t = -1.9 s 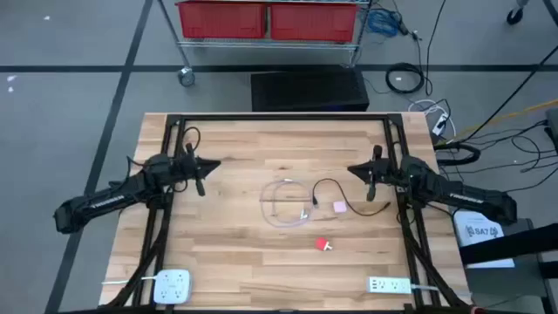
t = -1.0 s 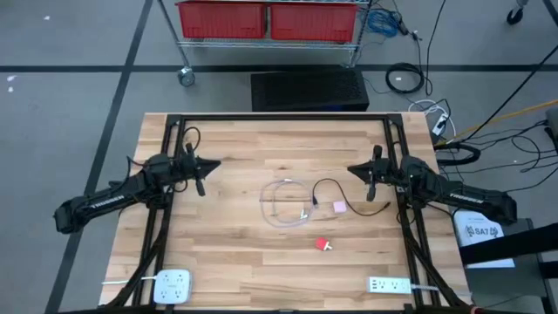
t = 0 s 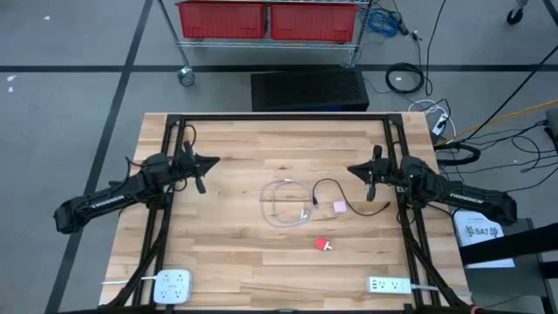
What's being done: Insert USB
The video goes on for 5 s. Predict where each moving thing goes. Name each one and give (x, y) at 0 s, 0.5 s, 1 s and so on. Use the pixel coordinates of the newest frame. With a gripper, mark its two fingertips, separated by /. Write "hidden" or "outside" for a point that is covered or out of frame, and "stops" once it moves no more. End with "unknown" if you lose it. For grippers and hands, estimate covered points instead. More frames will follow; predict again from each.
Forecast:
white square power strip: (172, 286) (172, 286) (172, 286) (172, 286) (172, 286) (172, 286) (172, 286) (192, 276) (226, 257) (253, 238) (265, 230)
robot's left gripper: (221, 159)/(221, 160) (214, 156)/(215, 157) (238, 168)/(238, 170) (247, 204)/(247, 205) (229, 250)/(229, 250) (196, 278)/(196, 278) (180, 287)/(180, 287) (203, 273)/(203, 273) (239, 249)/(239, 249) (265, 226)/(265, 226) (276, 223)/(276, 223)
robot's right gripper: (347, 168)/(347, 168) (347, 168)/(347, 168) (347, 168)/(347, 168) (347, 168)/(347, 168) (347, 166)/(347, 166) (347, 166)/(347, 166) (347, 166)/(347, 166) (347, 166)/(347, 166) (347, 167)/(347, 167) (348, 166)/(348, 166) (353, 180)/(353, 180)

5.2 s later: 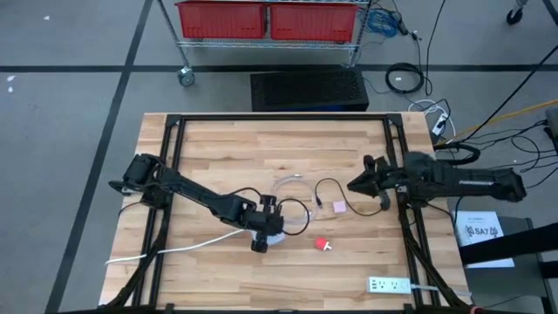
white square power strip: (267, 229) (253, 235) (253, 235) (253, 235) (252, 235) (252, 235) (250, 235) (249, 235) (247, 235) (243, 237) (231, 238)
red USB wall charger: (323, 244) (323, 244) (323, 244) (323, 244) hidden hidden hidden hidden (252, 238) (249, 239) (243, 239)
robot's left gripper: (278, 224)/(278, 224) (283, 224)/(283, 224) (284, 224)/(284, 224) (262, 225)/(262, 225) (251, 233)/(251, 233) (247, 237)/(247, 237) (242, 235)/(242, 235) stops
robot's right gripper: (347, 189)/(346, 187) (338, 227)/(337, 219) (330, 253)/(329, 244) (326, 256)/(327, 247) (317, 250)/(322, 236) (318, 248)/(319, 242) (305, 252)/(305, 245) (261, 250)/(260, 243) (250, 247)/(249, 240) (246, 244)/(245, 237) (241, 244)/(240, 237)

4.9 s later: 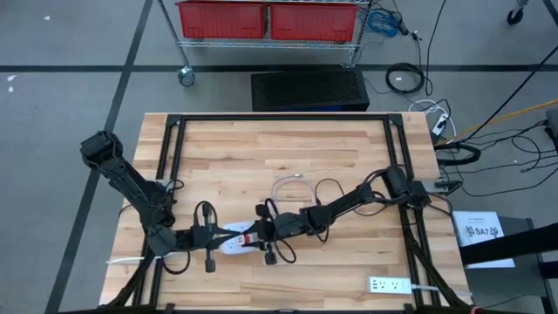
white square power strip: (236, 237) (208, 242) (207, 242) (208, 241) (217, 236) (221, 234) stops
red USB wall charger: (244, 239) (239, 239) (240, 242) (240, 243) (237, 239) (235, 233) (228, 232) stops
robot's left gripper: (241, 233)/(241, 233) (239, 234)/(239, 234) (221, 244)/(221, 244) (192, 246)/(192, 246) (207, 246)/(207, 246) stops
robot's right gripper: (242, 244)/(241, 237) (238, 243)/(237, 236) (239, 246)/(238, 239) (240, 248)/(239, 241) (237, 247)/(235, 240) (237, 234)/(234, 228) (224, 238)/(222, 232) stops

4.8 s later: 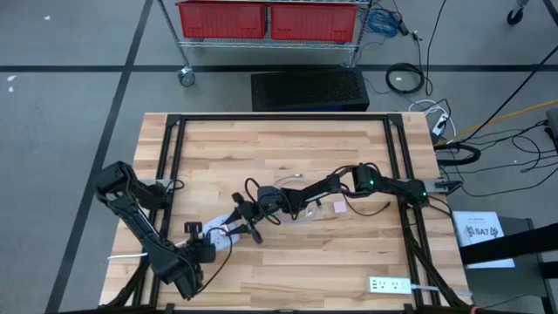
robot's left gripper: (207, 244)/(207, 244) (207, 244)/(207, 244) (207, 244)/(207, 244) (207, 245)/(207, 245) (207, 245)/(207, 245) (207, 245)/(207, 245) (207, 246)/(207, 246) (217, 245)/(217, 245) (212, 232)/(212, 232) (213, 232)/(213, 232) (220, 234)/(220, 234)
robot's right gripper: (227, 234)/(224, 229) (228, 236)/(225, 230) (228, 234)/(225, 229) (228, 232)/(225, 227) (230, 233)/(228, 228) (233, 235)/(230, 226) (235, 234)/(231, 222) (236, 229)/(233, 217) (227, 226)/(227, 226) stops

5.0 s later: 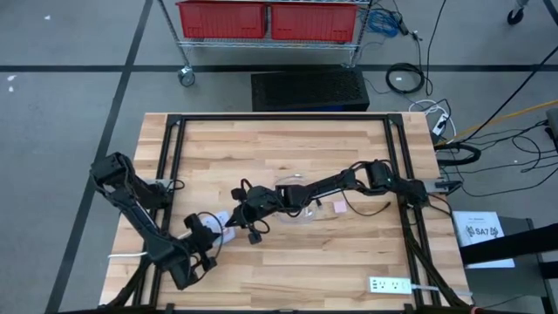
red USB wall charger: (223, 229) (224, 232) (220, 233) (220, 233) (219, 235) (218, 238) stops
robot's left gripper: (220, 234)/(220, 234) (227, 239)/(227, 239) (226, 242)/(226, 242) (217, 228)/(217, 228) (220, 227)/(220, 227) (221, 228)/(221, 228) (221, 236)/(221, 236) (224, 237)/(224, 237) (224, 231)/(224, 231) (217, 219)/(217, 219) (210, 227)/(210, 227)
robot's right gripper: (225, 225)/(225, 225) (225, 226)/(225, 226) (244, 232)/(244, 232) (251, 244)/(251, 244) (253, 250)/(253, 250) (254, 250)/(254, 250) (256, 251)/(256, 251) (260, 257)/(260, 257) (269, 247)/(269, 247) (304, 226)/(304, 226) (305, 225)/(305, 225)

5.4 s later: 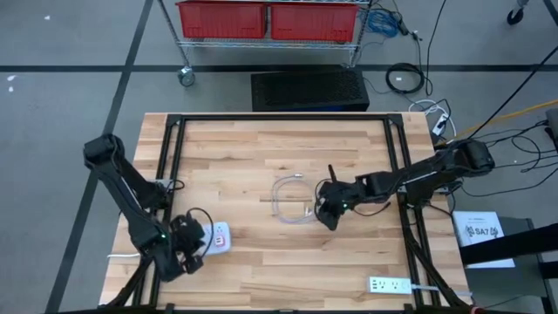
red USB wall charger: (219, 240) (225, 236) (230, 232) (230, 231) (230, 231) (230, 231) (228, 231) (226, 231) (226, 231) hidden hidden
black USB cable: (350, 198) (350, 198) (350, 198) (350, 198) (348, 197) (337, 193) (316, 188) (294, 183) (271, 187) (251, 206) (253, 222)
robot's left gripper: (204, 244)/(204, 244) (216, 247)/(216, 247) (219, 242)/(219, 242) (220, 242)/(220, 242) (221, 242)/(221, 242) (221, 243)/(221, 243) (223, 245)/(223, 245) (229, 238)/(229, 238) (239, 225)/(239, 225) (252, 209)/(254, 218) (250, 210)/(253, 222)
robot's right gripper: (317, 216)/(318, 212) (317, 197)/(320, 193) (314, 200)/(317, 197) (311, 194)/(315, 190) (310, 193)/(315, 189) (312, 187)/(312, 186) (295, 184)/(295, 184) (288, 188)/(288, 188) (279, 193)/(279, 193) (255, 206)/(255, 206) (264, 219)/(264, 219)

